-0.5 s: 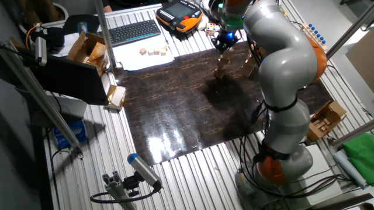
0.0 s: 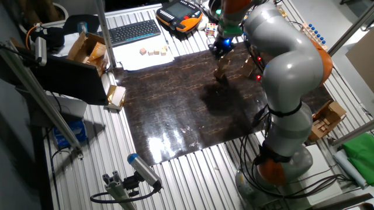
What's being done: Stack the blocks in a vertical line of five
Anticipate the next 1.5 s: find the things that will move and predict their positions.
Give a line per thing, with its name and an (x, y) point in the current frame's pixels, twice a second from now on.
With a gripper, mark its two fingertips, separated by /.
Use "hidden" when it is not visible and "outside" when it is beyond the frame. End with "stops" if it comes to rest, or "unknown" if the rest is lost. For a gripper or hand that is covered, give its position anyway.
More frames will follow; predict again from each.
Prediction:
gripper: (216, 59)/(216, 59) (212, 67)/(212, 67) (210, 69)/(210, 69) (210, 70)/(210, 70)

